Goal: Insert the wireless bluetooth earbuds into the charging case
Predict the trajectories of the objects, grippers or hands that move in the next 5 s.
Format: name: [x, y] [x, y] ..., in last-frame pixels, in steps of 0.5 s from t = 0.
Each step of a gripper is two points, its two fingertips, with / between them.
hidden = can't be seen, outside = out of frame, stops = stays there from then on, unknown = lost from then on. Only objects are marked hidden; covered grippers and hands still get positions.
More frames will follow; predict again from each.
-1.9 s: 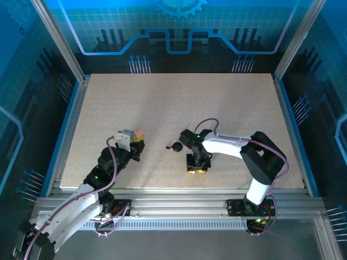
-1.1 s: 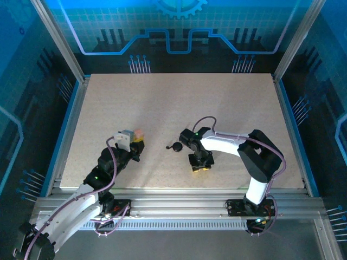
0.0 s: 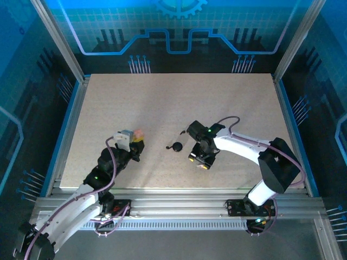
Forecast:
pink charging case: [139, 134] [137, 133] [137, 133] [137, 133] [137, 133] [142, 137] [153, 142] [164, 142] [176, 141] [175, 139] [174, 137]
pink earbud: [201, 166] [201, 166] [201, 166] [201, 166] [201, 166] [203, 162] [206, 156] hidden hidden hidden hidden
robot's left gripper: [139, 136]/[142, 137] [138, 135]/[141, 136] [138, 135]/[141, 136] [138, 136]/[141, 137] [138, 136]/[141, 137] [139, 137]/[142, 138] [155, 146]/[158, 147] [170, 144]/[172, 147] [176, 144]/[177, 147] [176, 141]/[177, 144] [175, 139]/[176, 143]
robot's right gripper: [194, 160]/[203, 166] [208, 162]/[213, 170] [204, 162]/[208, 169] [203, 163]/[205, 169] [202, 164]/[204, 168] [204, 163]/[205, 166] [210, 147]/[212, 149] [205, 134]/[208, 135] [190, 129]/[193, 130] [182, 134]/[185, 133] [180, 132]/[183, 132]

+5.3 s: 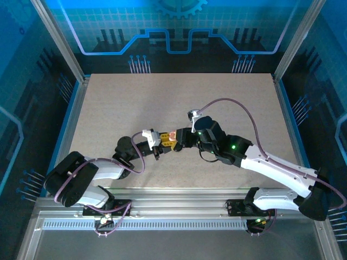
robot's right gripper: [177, 132]/[180, 132] [177, 131]/[180, 131] [175, 130]/[177, 130] [175, 130]/[177, 130] [176, 130]/[179, 130] [176, 131]/[178, 131] [173, 133]/[178, 132] [181, 130]/[190, 128] [175, 139]/[183, 138] [172, 135]/[179, 135] [170, 135]/[176, 135]

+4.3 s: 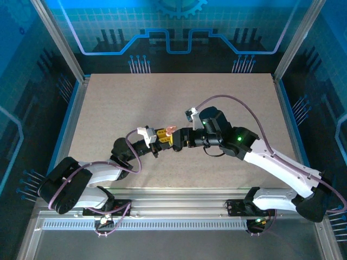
robot's right gripper: [172, 138]/[179, 137] [171, 135]/[178, 135] [169, 134]/[175, 133] [168, 133]/[174, 132] [173, 131]/[180, 131] [169, 133]/[176, 133] [167, 132]/[174, 132] [166, 131]/[172, 130] [166, 131]/[172, 130] [181, 129]/[188, 128] [212, 135]/[219, 136]

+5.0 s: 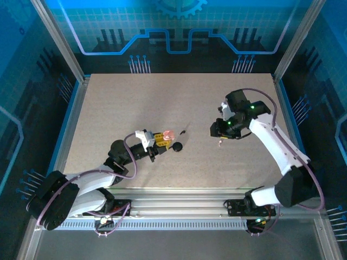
pink charging case: [169, 135] [168, 136] [168, 137] [168, 137] [169, 137] [171, 137] [175, 135] [178, 132] [179, 131] [178, 129] [178, 126]
pink earbud: [169, 133] [169, 134] [169, 134] [169, 134] [169, 134] [171, 134] [176, 132] [179, 129] [179, 128] [179, 126] [178, 124]
robot's left gripper: [169, 137]/[170, 140] [168, 139]/[170, 142] [168, 139]/[170, 142] [168, 139]/[170, 142] [169, 139]/[170, 142] [170, 140]/[171, 143] [175, 137]/[177, 140] [178, 134]/[180, 137] [179, 133]/[181, 136] [179, 130]/[181, 133] [178, 127]/[180, 130]
robot's right gripper: [212, 135]/[219, 136] [220, 143]/[226, 143] [218, 142]/[223, 142] [219, 142]/[223, 142] [219, 142]/[222, 142] [219, 141]/[221, 142] [214, 129]/[216, 129] [206, 124]/[208, 124] [197, 122]/[199, 122] [185, 122]/[187, 122] [183, 125]/[185, 125]

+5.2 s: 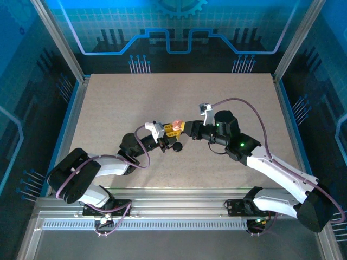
robot's right gripper: [183, 124]/[185, 124] [184, 122]/[186, 122] [182, 121]/[184, 121] [181, 122]/[183, 122] [180, 123]/[185, 122] [190, 119]/[199, 115] [182, 124]/[188, 120] [178, 124]/[182, 119] [182, 126]/[185, 120] [184, 136]/[186, 122] [178, 135]/[179, 123]

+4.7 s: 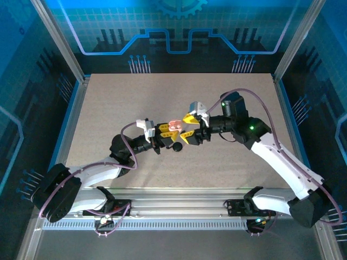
pink charging case: [175, 126] [176, 128] [177, 130] [177, 131] [176, 133] [177, 134] [189, 131] [206, 128] [214, 128] [217, 131] [220, 135]
robot's left gripper: [176, 128]/[178, 131] [177, 129]/[178, 133] [178, 130]/[179, 134] [177, 132]/[178, 136] [177, 134]/[178, 137] [177, 132]/[179, 139] [167, 123]/[177, 138] [160, 121]/[174, 129] [161, 119]/[175, 124] [163, 128]/[176, 131] [164, 134]/[176, 136]
robot's right gripper: [181, 136]/[183, 122] [179, 135]/[180, 123] [189, 139]/[190, 126] [185, 139]/[186, 127] [177, 136]/[177, 130] [178, 134]/[177, 131] [194, 128]/[195, 125] [207, 127]/[208, 126] [214, 124]/[215, 123] [216, 131]/[217, 130] [218, 132]/[220, 131]

